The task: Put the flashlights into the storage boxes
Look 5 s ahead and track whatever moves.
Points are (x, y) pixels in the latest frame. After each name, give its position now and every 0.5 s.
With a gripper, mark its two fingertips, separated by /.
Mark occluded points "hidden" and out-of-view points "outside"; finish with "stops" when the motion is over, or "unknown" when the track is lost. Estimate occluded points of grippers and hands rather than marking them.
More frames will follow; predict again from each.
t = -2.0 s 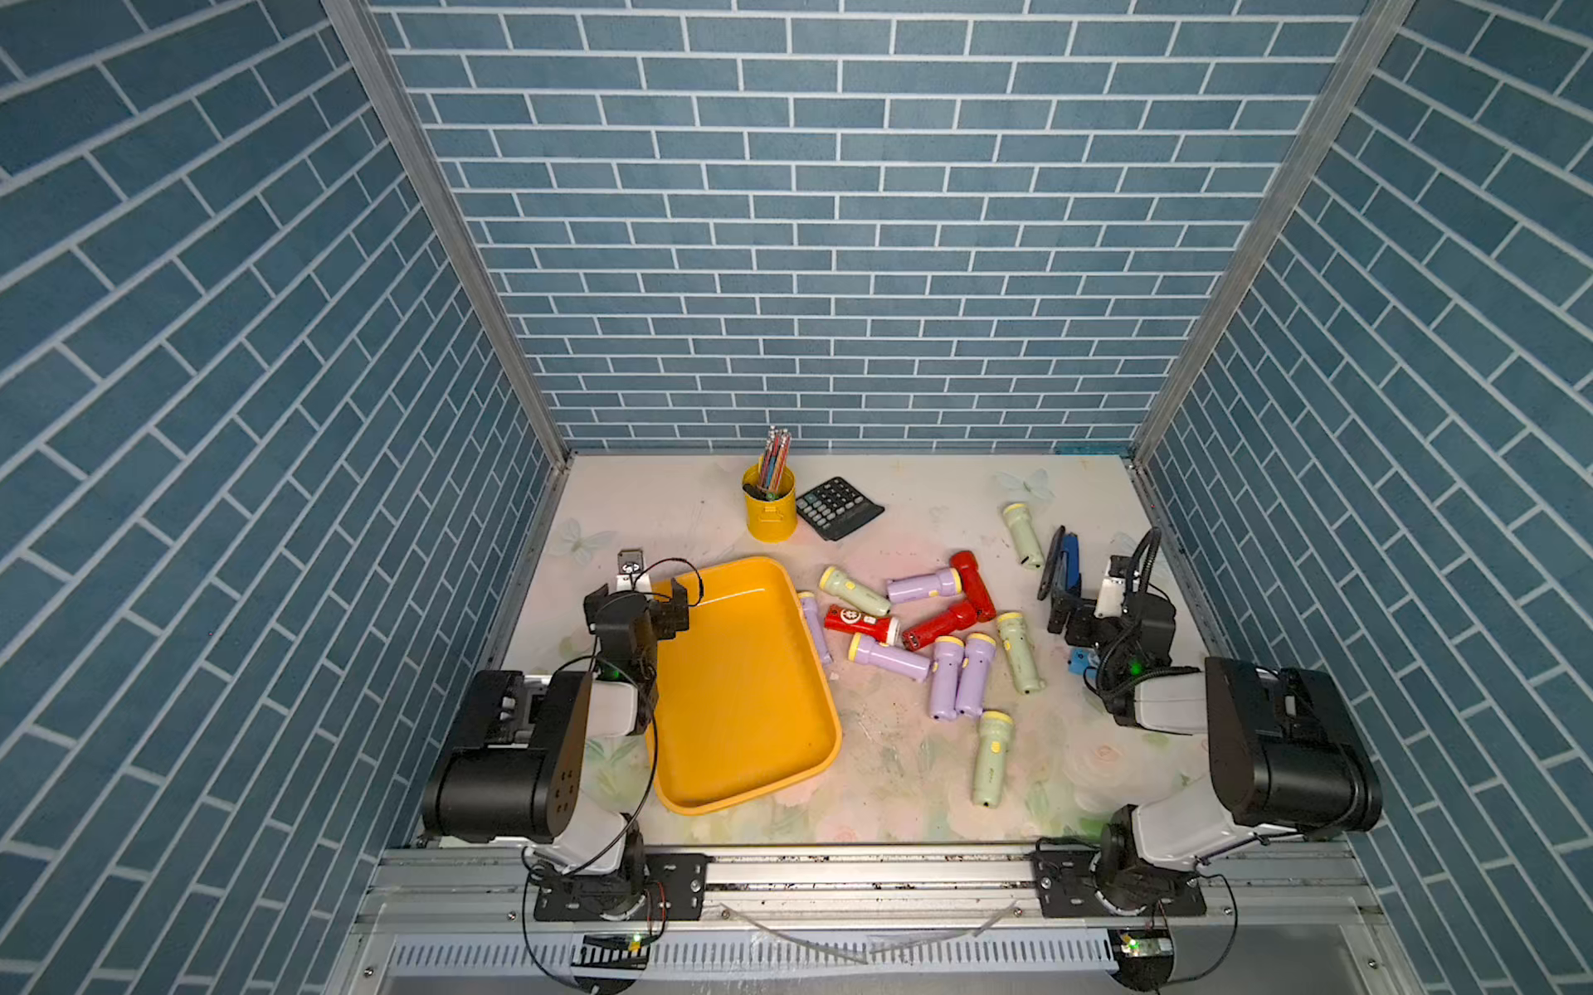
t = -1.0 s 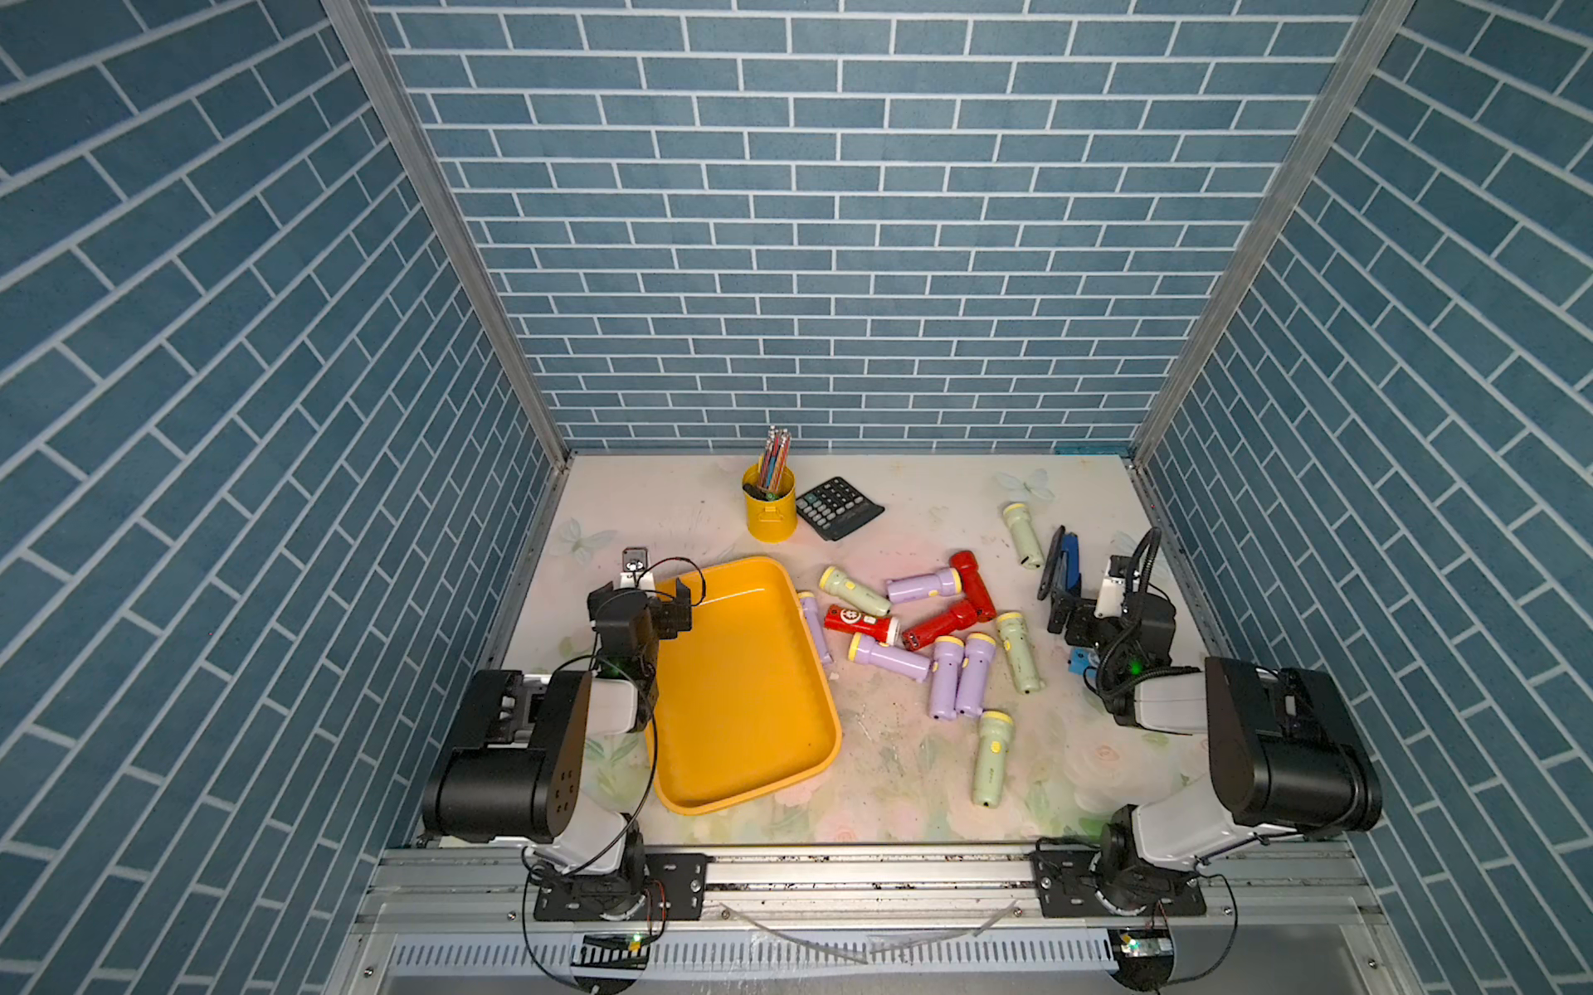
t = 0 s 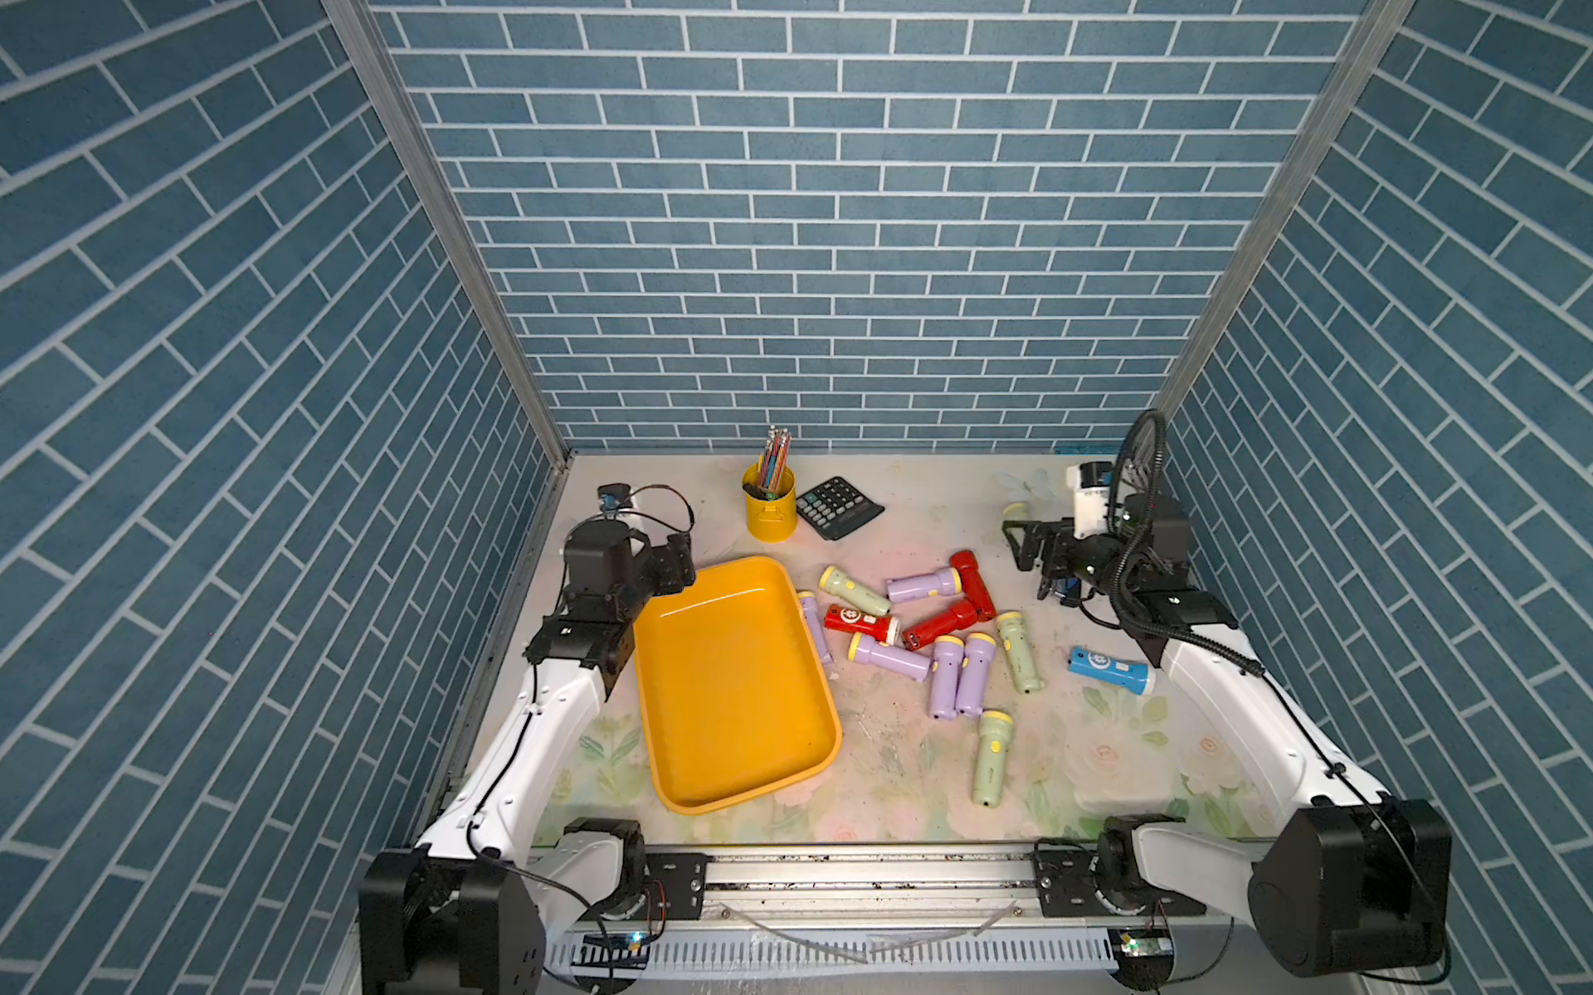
pale green flashlight: (991, 756) (991, 756) (991, 756) (991, 756) (991, 756) (991, 756) (991, 756) (991, 756) (991, 756) (988, 756) (972, 706)
robot's left gripper: (640, 544)/(688, 537) (727, 609)/(770, 605) (760, 588)/(798, 582) (790, 578)/(825, 574) (802, 588)/(836, 585) (786, 577)/(824, 575) (751, 600)/(789, 601) (763, 636)/(803, 642) (762, 641)/(801, 645) (761, 641)/(799, 645) (784, 625)/(820, 633)
robot's right gripper: (1006, 526)/(1060, 523) (867, 623)/(908, 625) (809, 678)/(853, 683) (780, 696)/(826, 699) (766, 701)/(812, 703) (783, 673)/(831, 672) (869, 664)/(927, 662) (960, 715)/(1029, 733) (970, 769)/(1027, 783) (971, 774)/(1002, 781) (964, 716)/(986, 716)

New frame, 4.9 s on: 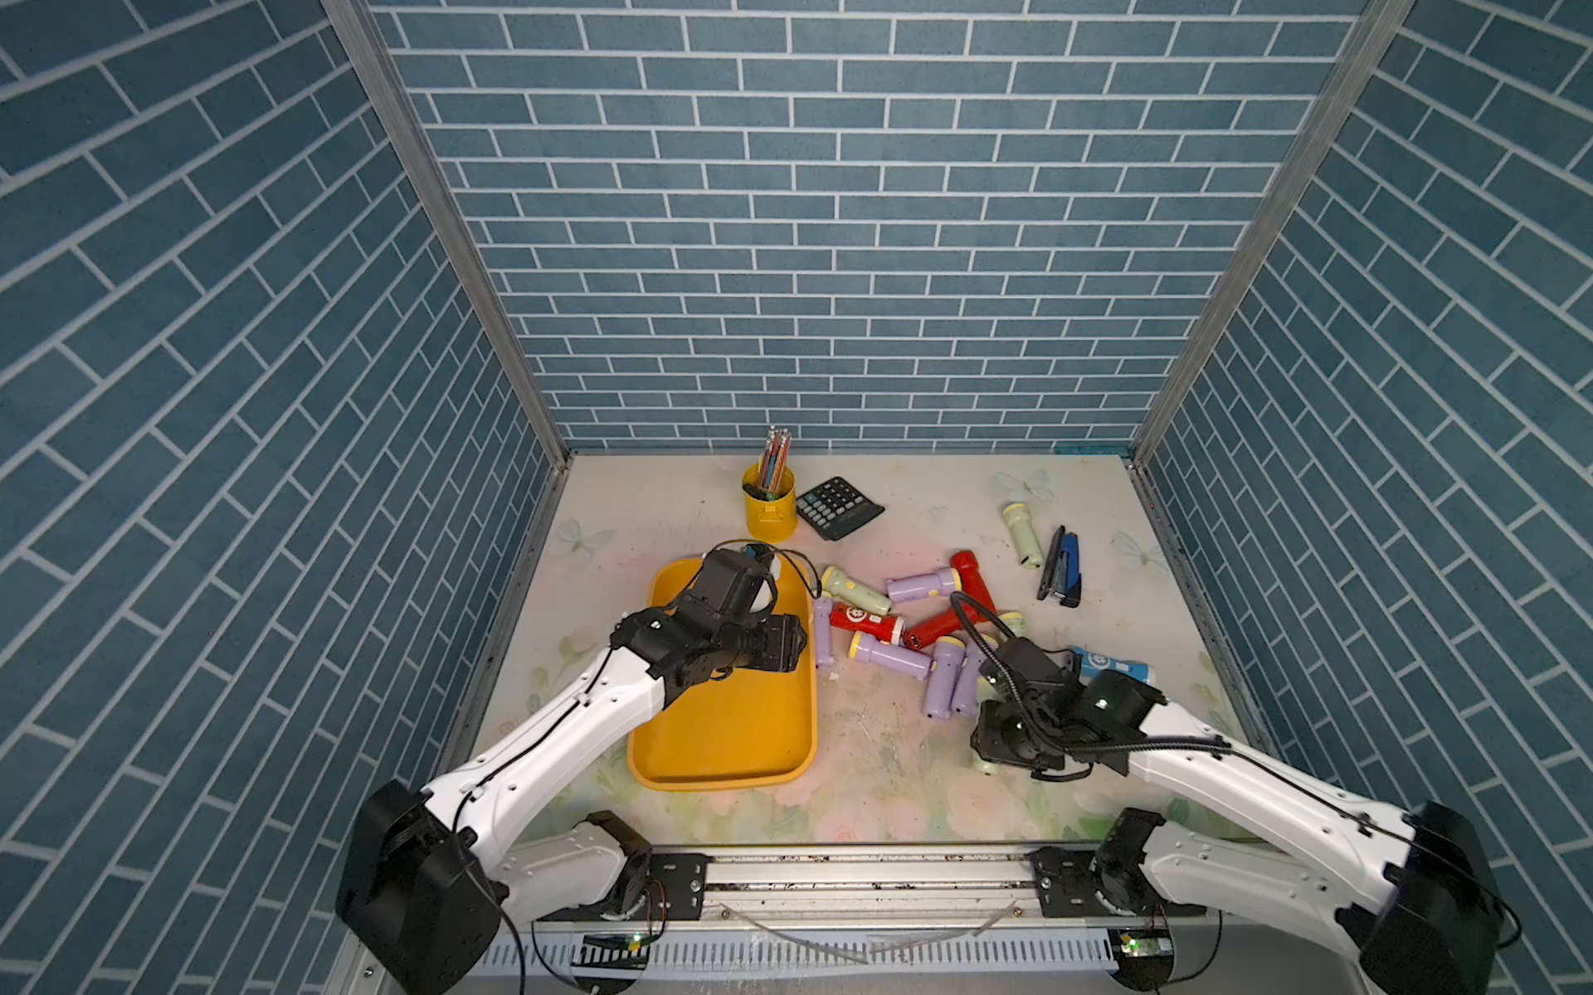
pale green flashlight: (988, 726) (926, 652) (876, 637) (863, 634) (855, 634) (806, 633) (776, 632) stops
robot's left gripper: (767, 637)/(805, 640) (836, 618)/(858, 642) (861, 630)/(872, 666) (867, 626)/(874, 648) (856, 627)/(866, 644) (755, 634)/(775, 637) (773, 630)/(791, 629) stops
robot's right gripper: (975, 743)/(999, 747) (917, 679)/(931, 662) (870, 665)/(876, 644) (860, 664)/(863, 642) (864, 656)/(875, 623) (884, 650)/(909, 633) (889, 650)/(917, 638) (887, 648)/(914, 636) (878, 651)/(905, 640) (887, 646)/(916, 637) (901, 643)/(931, 639)

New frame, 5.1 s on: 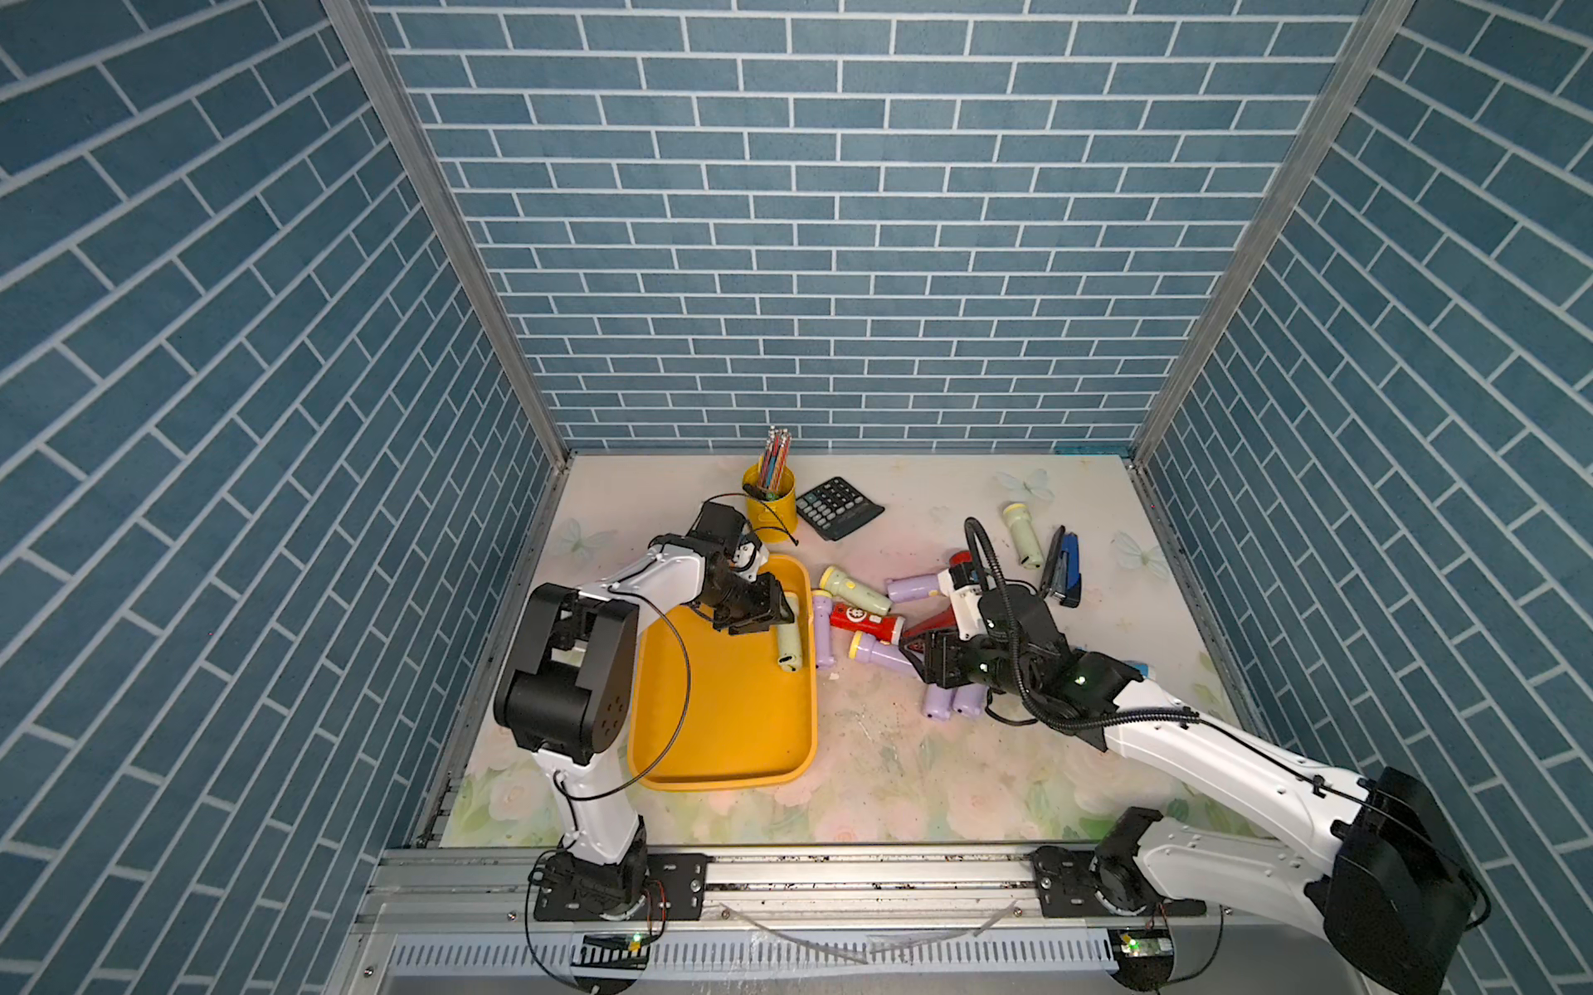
purple flashlight: (973, 674) (973, 674) (973, 674) (973, 674) (973, 674) (973, 674) (974, 674) (976, 668) (976, 648) (951, 618) (922, 601)
robot's left gripper: (769, 626)/(792, 619) (780, 627)/(797, 621) (779, 617)/(799, 610) (764, 585)/(788, 579) (757, 609)/(783, 604) (758, 608)/(784, 604) (760, 608)/(786, 604) (763, 609)/(789, 605) (787, 589)/(811, 586) (869, 585)/(891, 592) (899, 584)/(922, 594)
robot's right gripper: (901, 643)/(931, 639) (901, 643)/(932, 640) (905, 644)/(936, 641) (932, 641)/(965, 645) (962, 671)/(997, 681) (957, 682)/(991, 692) (957, 690)/(988, 699) (963, 697)/(988, 704) (968, 685)/(991, 692) (931, 637)/(947, 633) (903, 630)/(918, 624)

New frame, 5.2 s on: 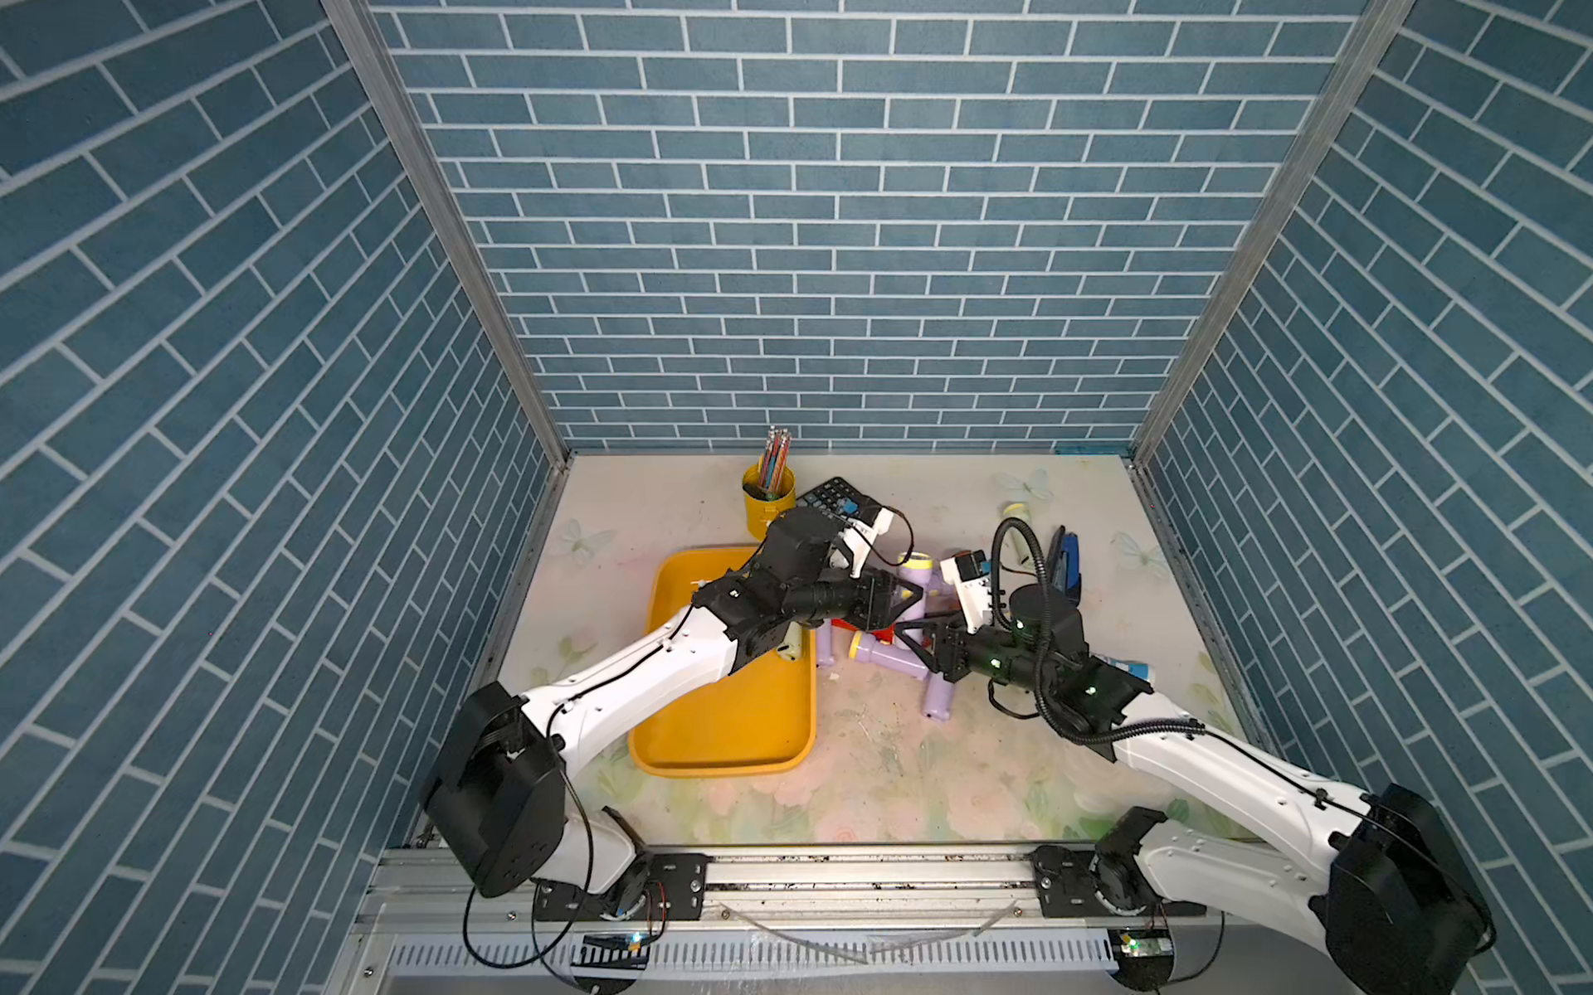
purple flashlight: (913, 599) (908, 595) (908, 595) (885, 598) (781, 605) (775, 611) (768, 616) stops
robot's left gripper: (898, 583)/(921, 593) (900, 588)/(921, 596) (905, 591)/(924, 598) (898, 593)/(917, 598) (763, 605)/(783, 603) (743, 626)/(762, 622) (753, 622)/(775, 615) (748, 614)/(774, 607) (727, 604)/(756, 598) (714, 630)/(745, 625) (717, 628)/(747, 623)
robot's right gripper: (896, 627)/(911, 621) (891, 620)/(906, 613) (890, 622)/(906, 615) (891, 625)/(922, 613) (888, 630)/(921, 619) (879, 632)/(910, 623) (878, 632)/(910, 623) (883, 631)/(914, 622) (922, 649)/(959, 650) (930, 686)/(970, 691) (923, 695)/(958, 700)

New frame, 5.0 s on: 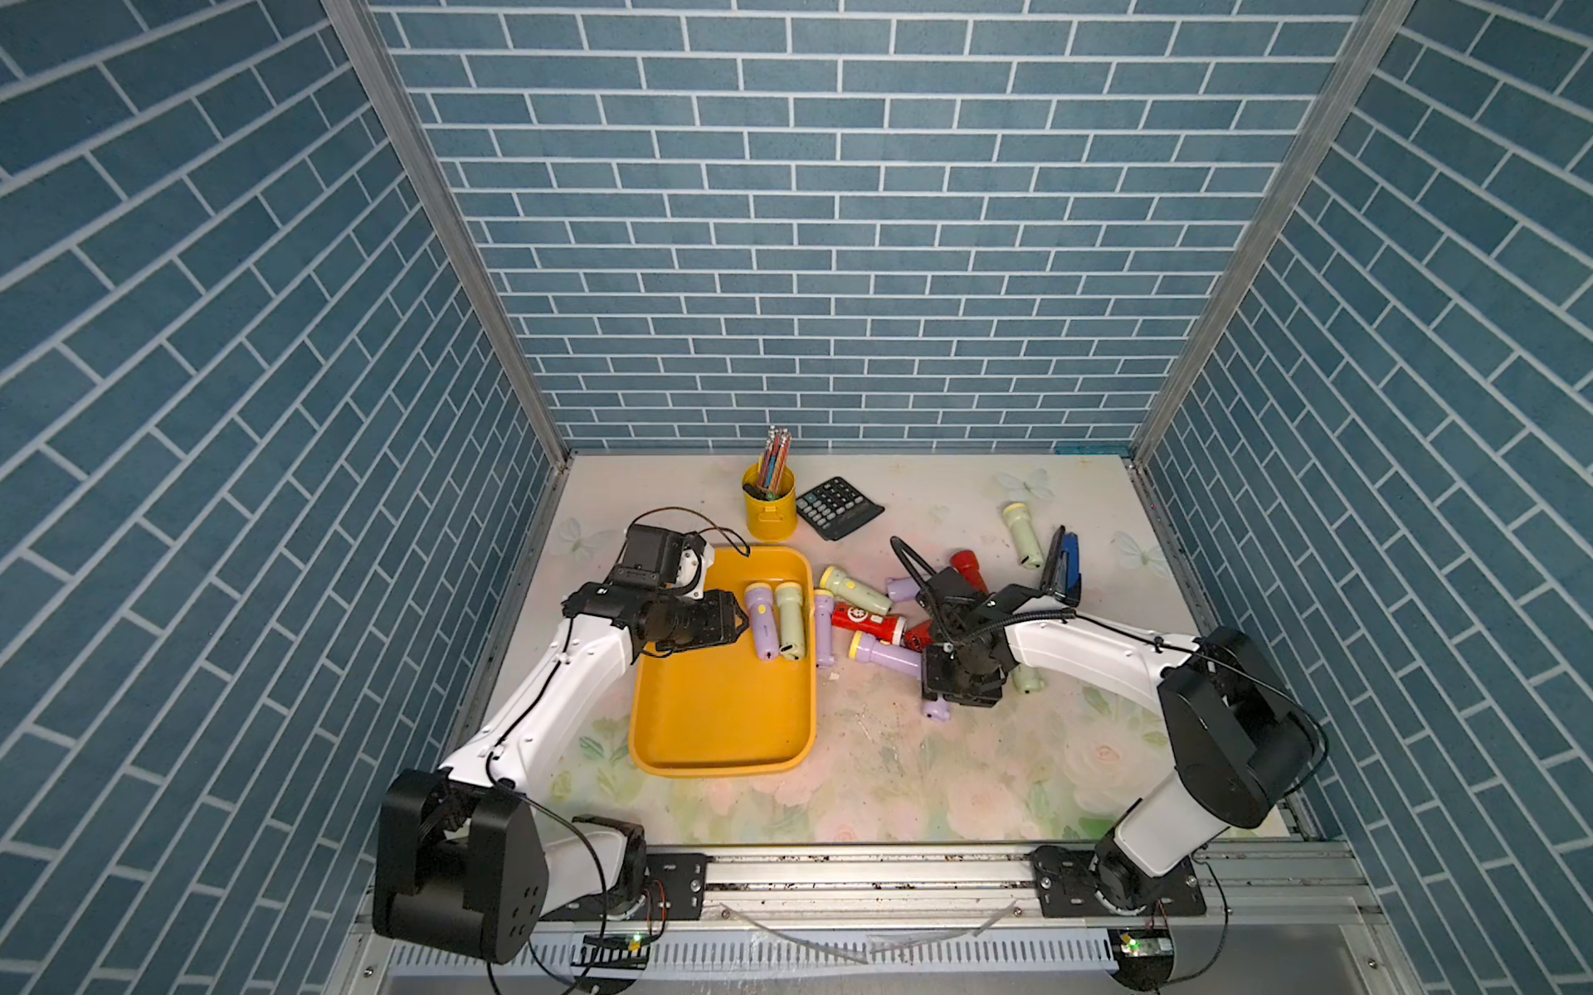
purple flashlight: (941, 677) (958, 679) (962, 673) (942, 636) (915, 621) (903, 609) (890, 602) (879, 608) (871, 614) (861, 619) (812, 629)
robot's left gripper: (717, 628)/(747, 623) (717, 627)/(747, 622) (738, 607)/(764, 602) (810, 591)/(829, 597) (853, 598)/(869, 614) (857, 601)/(878, 615) (868, 608)/(888, 621) (871, 600)/(890, 609) (868, 599)/(884, 606) (862, 614)/(878, 621) (826, 611)/(844, 617)
robot's right gripper: (924, 696)/(960, 701) (941, 694)/(969, 698) (948, 691)/(971, 695) (927, 653)/(945, 650) (901, 650)/(915, 638) (882, 628)/(898, 620) (873, 622)/(891, 615) (861, 628)/(880, 619) (856, 630)/(874, 620) (858, 642)/(885, 626) (864, 643)/(893, 625)

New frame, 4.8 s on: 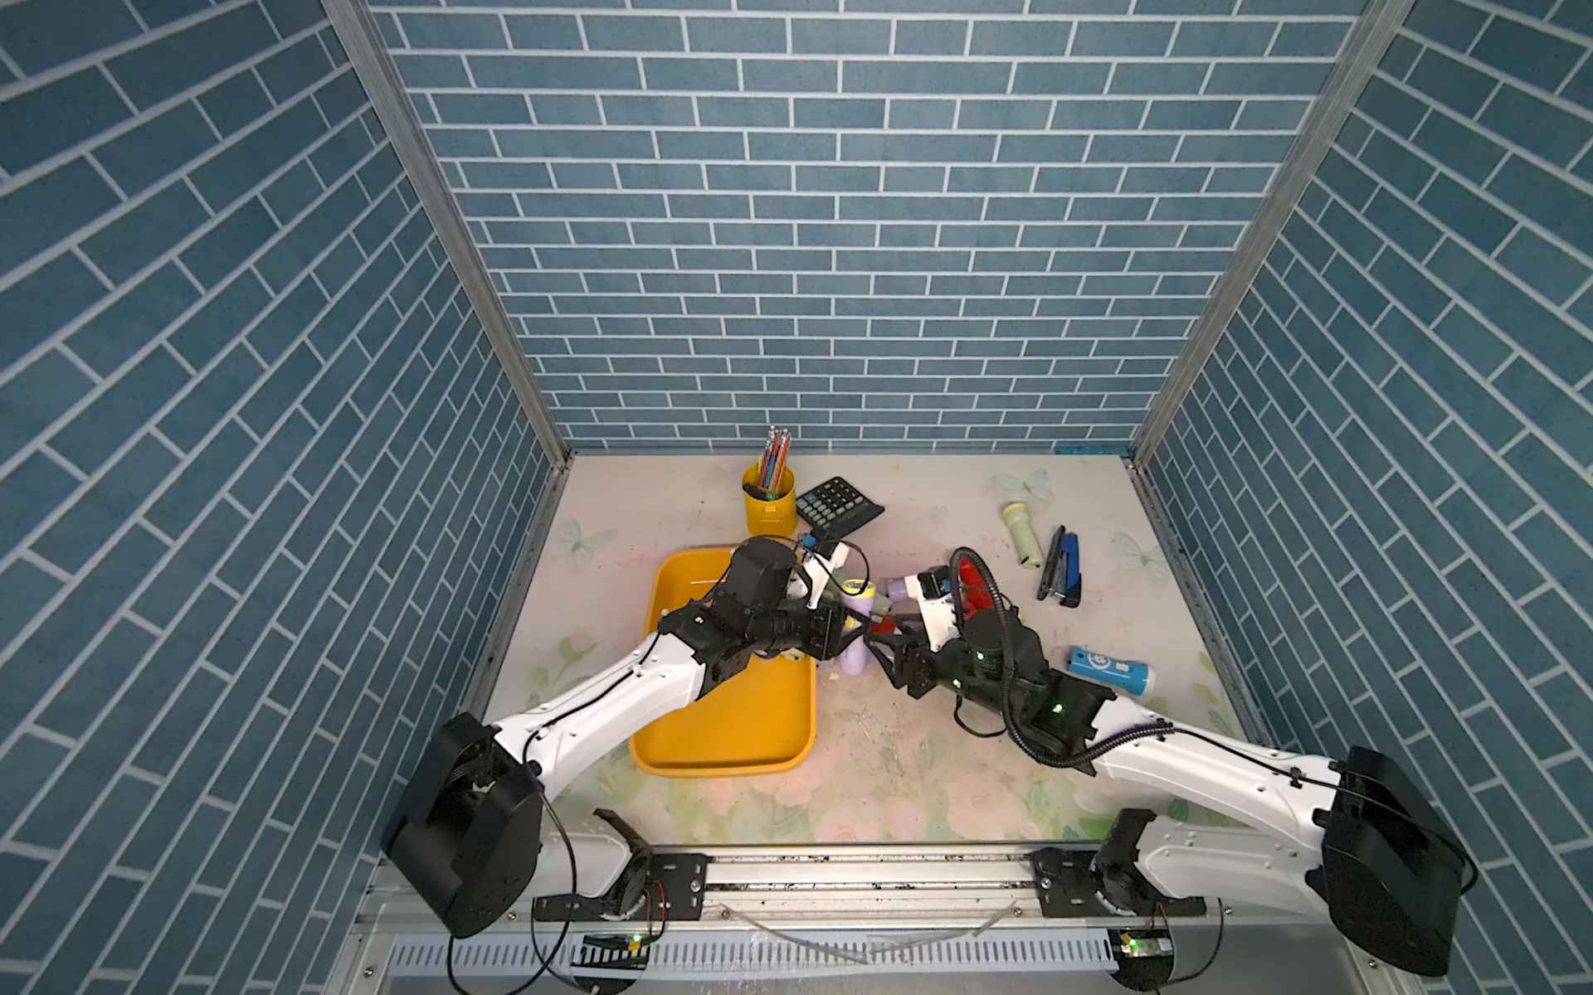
purple flashlight: (854, 627) (749, 632) (703, 644) (708, 633) (714, 624) (729, 619) stops
robot's left gripper: (851, 616)/(868, 623) (743, 621)/(763, 622) (692, 642)/(713, 639) (700, 632)/(720, 629) (708, 618)/(727, 614) (720, 618)/(740, 611) (726, 619)/(748, 610) (711, 587)/(737, 581) (714, 631)/(739, 625) stops
robot's right gripper: (865, 638)/(893, 621) (859, 659)/(887, 641) (856, 667)/(883, 649) (846, 666)/(873, 648) (845, 667)/(872, 649) (844, 664)/(871, 647) (846, 662)/(873, 644) (867, 649)/(896, 634) (893, 667)/(921, 647) (897, 678)/(924, 657) (892, 683)/(916, 661)

